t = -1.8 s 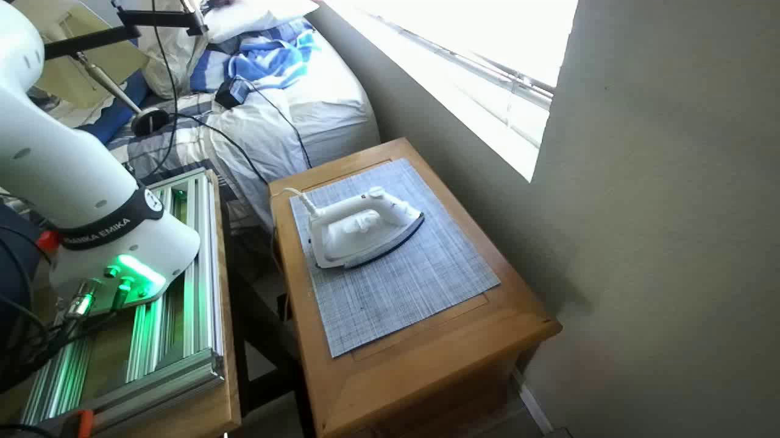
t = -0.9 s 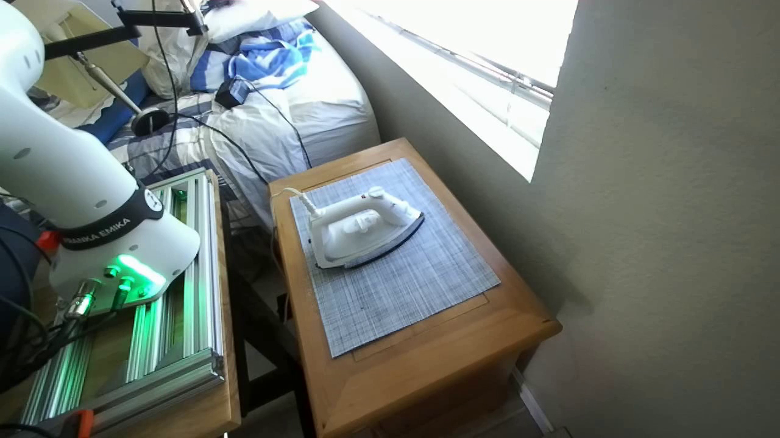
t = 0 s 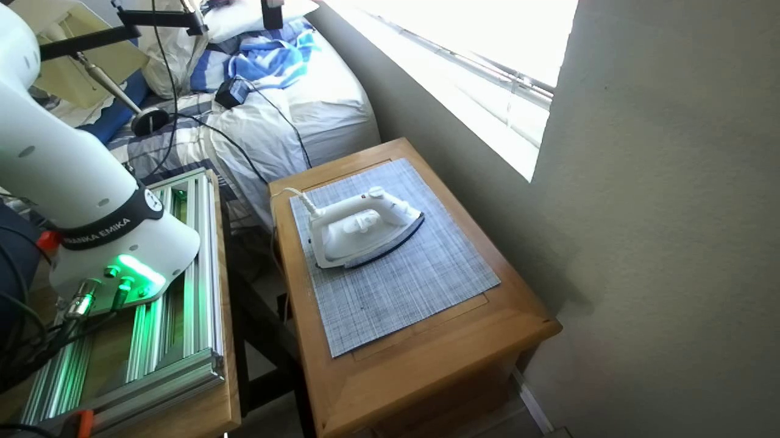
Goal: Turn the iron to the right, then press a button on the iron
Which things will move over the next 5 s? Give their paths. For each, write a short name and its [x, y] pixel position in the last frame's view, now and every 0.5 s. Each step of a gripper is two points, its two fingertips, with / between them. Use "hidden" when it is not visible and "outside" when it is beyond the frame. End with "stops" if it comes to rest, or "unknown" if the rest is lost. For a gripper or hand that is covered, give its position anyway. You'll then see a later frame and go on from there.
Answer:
gripper: [273, 28]/outside [288, 68]/[240, 55] [317, 81]/[265, 79] [318, 80]/[264, 80] [320, 101]/[264, 106] [338, 106]/[288, 119] [347, 131]/[302, 144] [357, 155]/[318, 171] [355, 179]/[319, 194] [356, 186]/[321, 203] [355, 189]/[322, 206]

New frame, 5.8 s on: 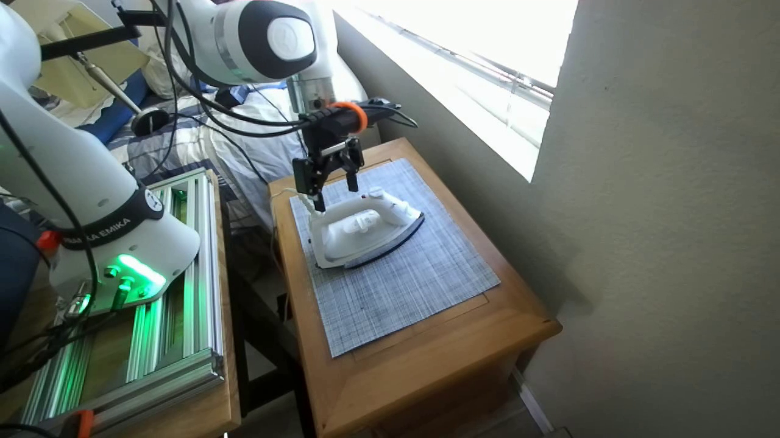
gripper: [353, 191]/[323, 209] [358, 194]/[332, 214] [359, 198]/[335, 219] [360, 206]/[341, 222] [362, 208]/[346, 222] [359, 215]/[351, 222] [345, 228]/[345, 228] [339, 224]/[339, 224] [344, 218]/[344, 218] [348, 215]/[348, 215] [354, 215]/[341, 215]

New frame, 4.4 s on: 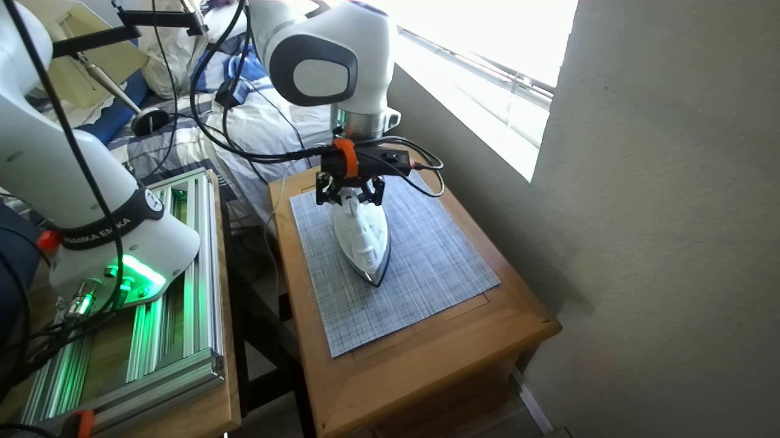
gripper: [347, 215]/[347, 215] [352, 215]/[343, 215] [365, 206]/[334, 205] [362, 183]/[314, 180] [350, 164]/[299, 156] [348, 163]/[297, 155] [363, 167]/[319, 154] [369, 181]/[345, 167] [361, 197]/[356, 191] [349, 202]/[348, 201] [346, 203]/[346, 202]

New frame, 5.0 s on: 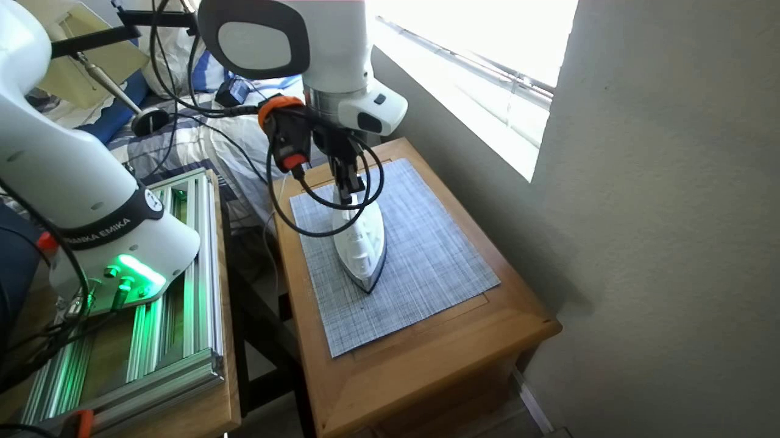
gripper: [346, 203]/[346, 202] [350, 207]/[349, 207] [352, 211]/[352, 211] [354, 213]/[354, 212] [355, 213]/[355, 212] [355, 211]/[355, 211] [358, 212]/[358, 212] [359, 212]/[359, 212] [365, 210]/[365, 209] [378, 200]/[372, 192] [384, 180]/[366, 158]

